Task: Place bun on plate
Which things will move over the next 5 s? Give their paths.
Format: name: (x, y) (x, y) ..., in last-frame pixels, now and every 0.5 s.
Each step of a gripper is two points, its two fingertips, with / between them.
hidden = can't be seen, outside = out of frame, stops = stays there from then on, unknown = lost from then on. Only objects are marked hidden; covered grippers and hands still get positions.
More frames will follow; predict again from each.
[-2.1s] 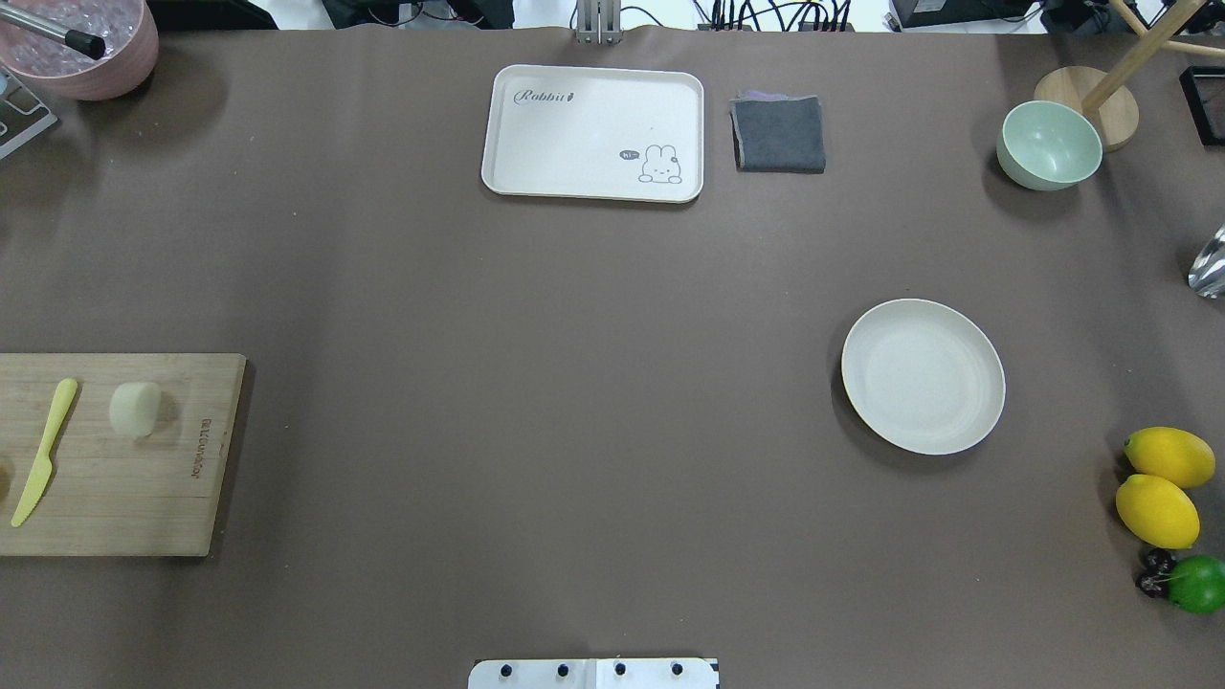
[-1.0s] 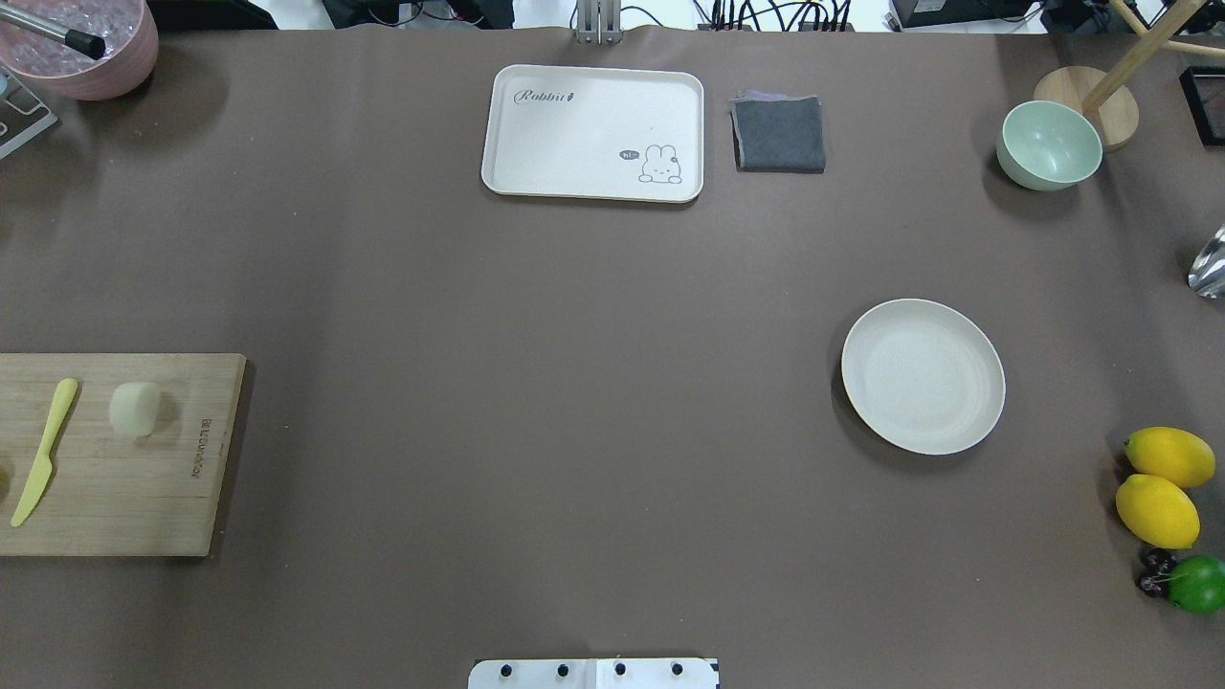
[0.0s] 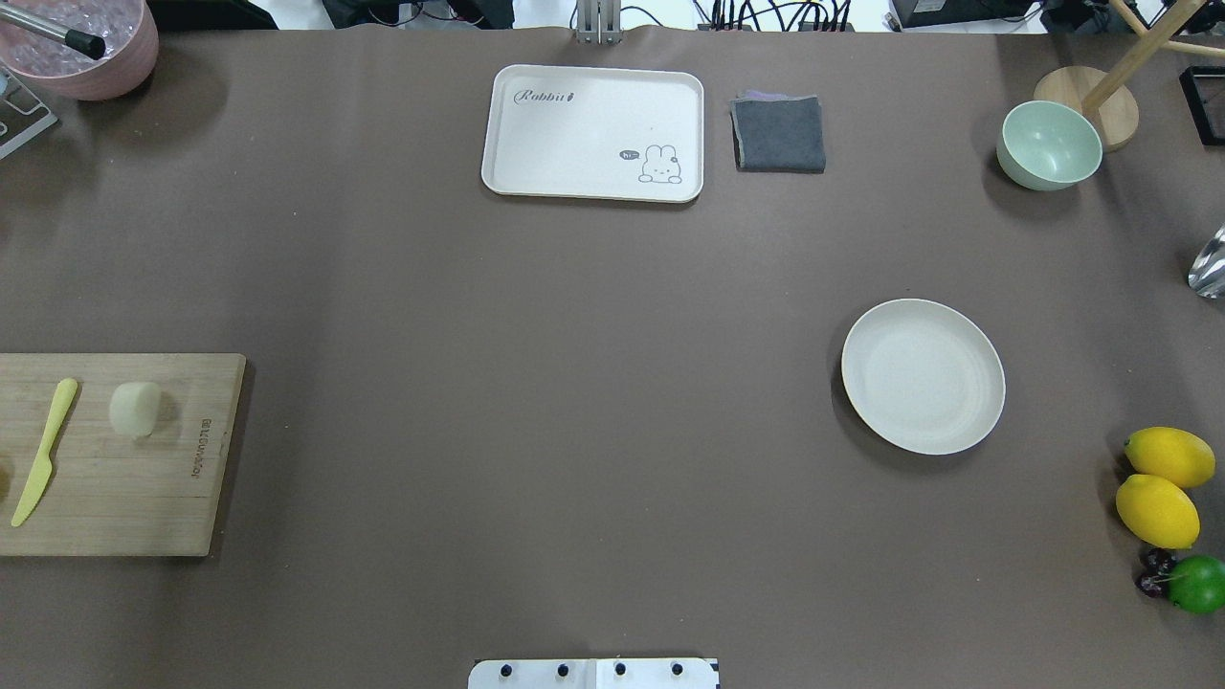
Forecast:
round white plate: (923, 375) (923, 375) (923, 375) (923, 375) (923, 375) (923, 375) (923, 375) (924, 372) (907, 360) (838, 329) (757, 312)
robot's left gripper: outside outside outside outside outside outside outside outside outside outside outside/(66, 292)
robot's right gripper: outside outside outside outside (1145, 286)/(1210, 279) (1004, 332)/(1061, 326) (986, 353)/(1029, 348) (976, 353)/(1014, 348) (989, 356)/(997, 355) (965, 340)/(969, 340) (853, 304)/(856, 305)

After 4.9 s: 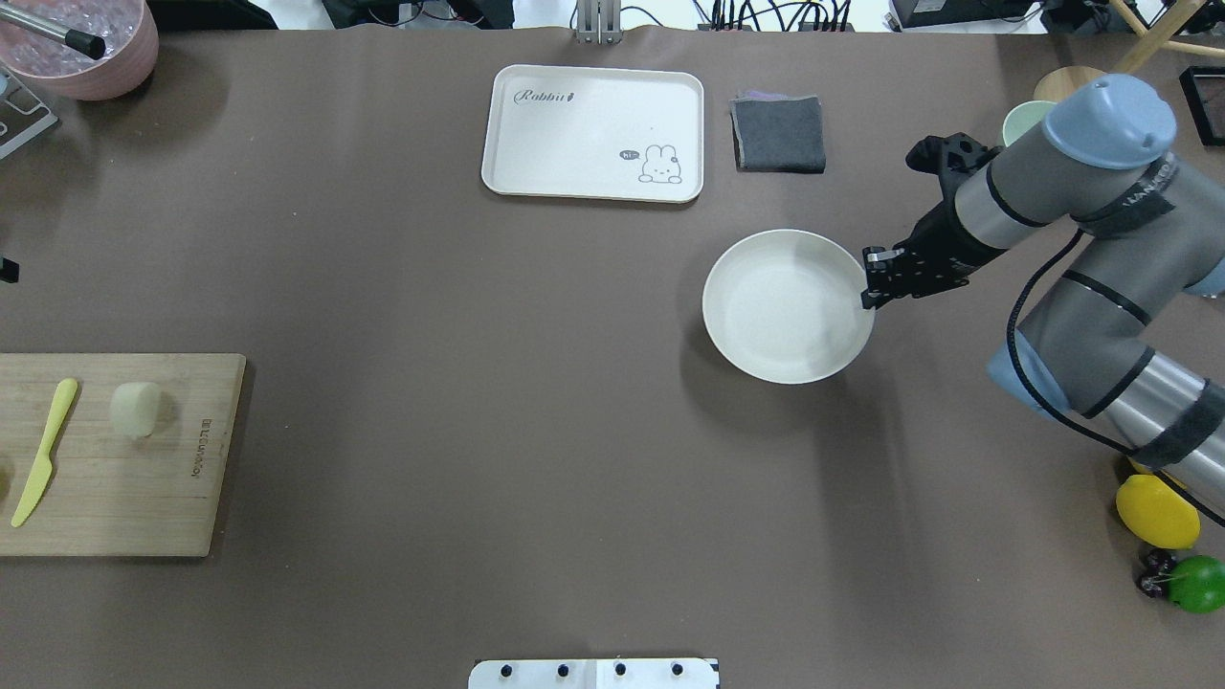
round white plate: (789, 306) (689, 328) (649, 358) (645, 365) (641, 374) stops
pale steamed bun: (136, 408) (136, 408) (136, 408) (134, 408) (158, 395) (256, 346) (332, 323) (489, 336) (592, 368) (606, 385) (606, 387)
robot's left gripper: outside/(22, 275) (71, 349)/(143, 341) (111, 391)/(177, 386) (124, 405)/(166, 402) (128, 404)/(156, 402) (222, 351)/(245, 349) (390, 317)/(414, 314) (532, 337)/(555, 333) (587, 365)/(611, 362) (593, 385)/(621, 381) (586, 386)/(628, 380)
robot's right gripper: (892, 308)/(895, 308) (774, 324)/(777, 325) (731, 354)/(734, 355) (721, 362)/(724, 363) (708, 357)/(722, 359) (742, 312)/(805, 323) (940, 282)/(1002, 286) (1080, 302)/(1141, 297) (1106, 314)/(1168, 307) stops

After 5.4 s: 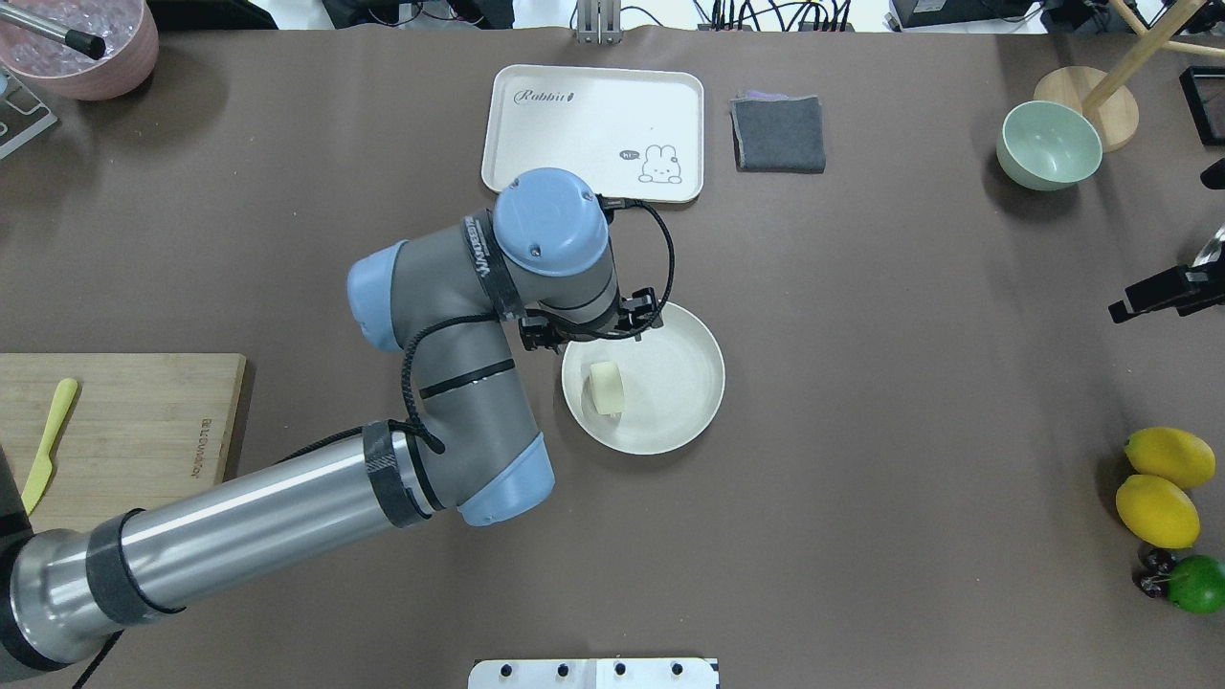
robot's left gripper: (558, 343)/(624, 333) (312, 247)/(389, 255) outside/(2, 227) outside outside outside outside outside outside outside outside
robot's right gripper: (1113, 317)/(1175, 310) (1152, 295)/(1216, 290) outside outside outside outside outside outside outside outside outside

